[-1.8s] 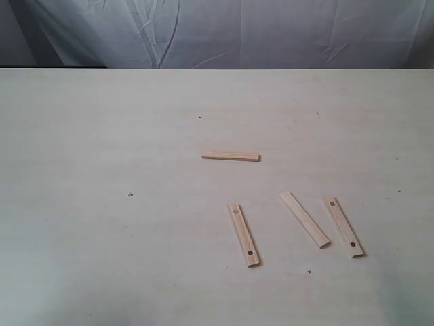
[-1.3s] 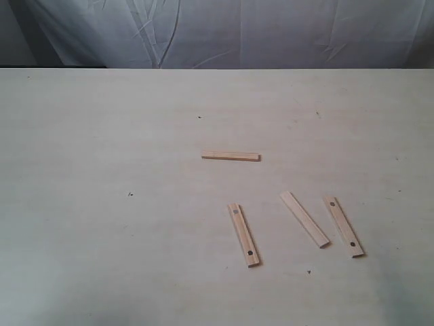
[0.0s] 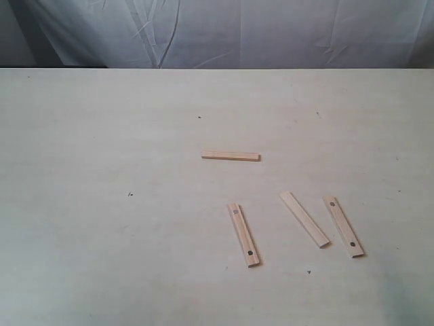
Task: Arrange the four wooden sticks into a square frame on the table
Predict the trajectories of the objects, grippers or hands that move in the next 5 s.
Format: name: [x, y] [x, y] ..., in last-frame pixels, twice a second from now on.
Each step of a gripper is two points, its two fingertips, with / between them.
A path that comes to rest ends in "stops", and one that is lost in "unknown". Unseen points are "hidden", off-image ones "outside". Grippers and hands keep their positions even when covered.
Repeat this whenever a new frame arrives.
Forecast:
plain wooden stick: [305, 219] [305, 219] [305, 219] [305, 219] [305, 219] [305, 219] [304, 219] [301, 218] [297, 217] [294, 216] [288, 216]
robot's left gripper: outside outside outside [171, 144]/[171, 144] [291, 183]/[291, 183] [294, 196]/[295, 196] [288, 213]/[312, 204] [287, 218]/[310, 209] [281, 209]/[299, 203] [282, 221]/[307, 211] [285, 214]/[285, 214]

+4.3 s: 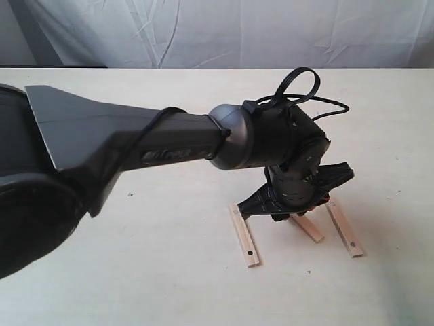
plain wooden stick: [297, 217] [290, 216] [283, 216] [280, 211] [280, 200] [222, 131] [194, 152] [204, 166] [205, 166] [205, 169] [205, 169]
robot's left gripper: [285, 216]/[310, 207] [287, 219]/[296, 216] [273, 202]/[285, 201] [262, 213]/[289, 211] [273, 206]/[287, 205] [210, 118]/[224, 120] [192, 149]/[205, 151] [202, 164]/[214, 165] [203, 163]/[215, 164] [190, 154]/[202, 156] [121, 116]/[122, 117]

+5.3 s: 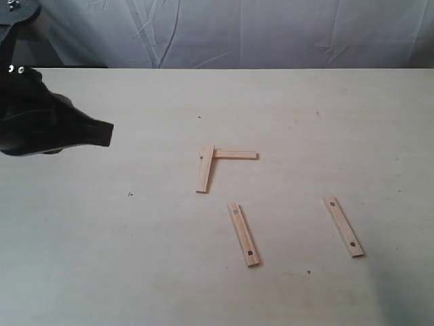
wooden stick with two dots: [344, 227] [344, 227] [344, 227] [344, 227] [344, 227] [344, 227] [344, 227] [334, 207] [274, 175] [246, 167] [247, 170]
robot's left gripper: [88, 133]/[88, 133] [74, 165]/[74, 165] [72, 163]/[72, 163] [78, 150]/[79, 150] [79, 149]/[79, 149] [79, 149]/[79, 149] [79, 149]/[79, 149] [79, 149]/[79, 149] [68, 144]/[68, 144] stops
robot's right gripper: outside outside outside outside [392, 159]/[394, 159] [332, 216]/[355, 216] [326, 225]/[352, 223] [328, 222]/[341, 223] [244, 147]/[256, 149] [239, 165]/[251, 167] [232, 161]/[256, 164]

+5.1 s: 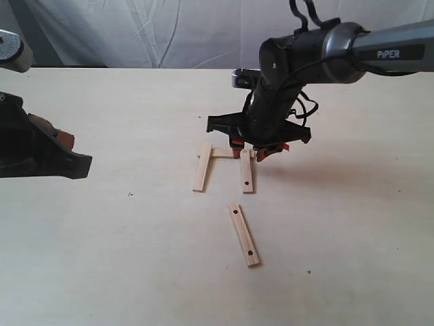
wooden stick with two dots: [243, 235] [243, 235] [243, 235] [248, 234] [234, 192] [222, 175] [220, 180] stops
robot's left gripper: [68, 144]/[68, 144] [69, 144]/[69, 144] [69, 144]/[69, 144] [69, 144]/[69, 144] [69, 144]/[69, 144] [69, 144]/[69, 144] [69, 144]/[69, 144] [69, 144]/[69, 144] [68, 146]/[69, 146] [46, 179]/[46, 179] outside
robot's right gripper: [233, 157]/[257, 160] [219, 204]/[246, 198] [226, 226]/[252, 219] [240, 235]/[254, 231] [219, 183]/[230, 175] [217, 183]/[218, 171] [217, 188]/[218, 176] [216, 189]/[219, 169] [223, 164]/[224, 164] [356, 133]/[357, 133] outside

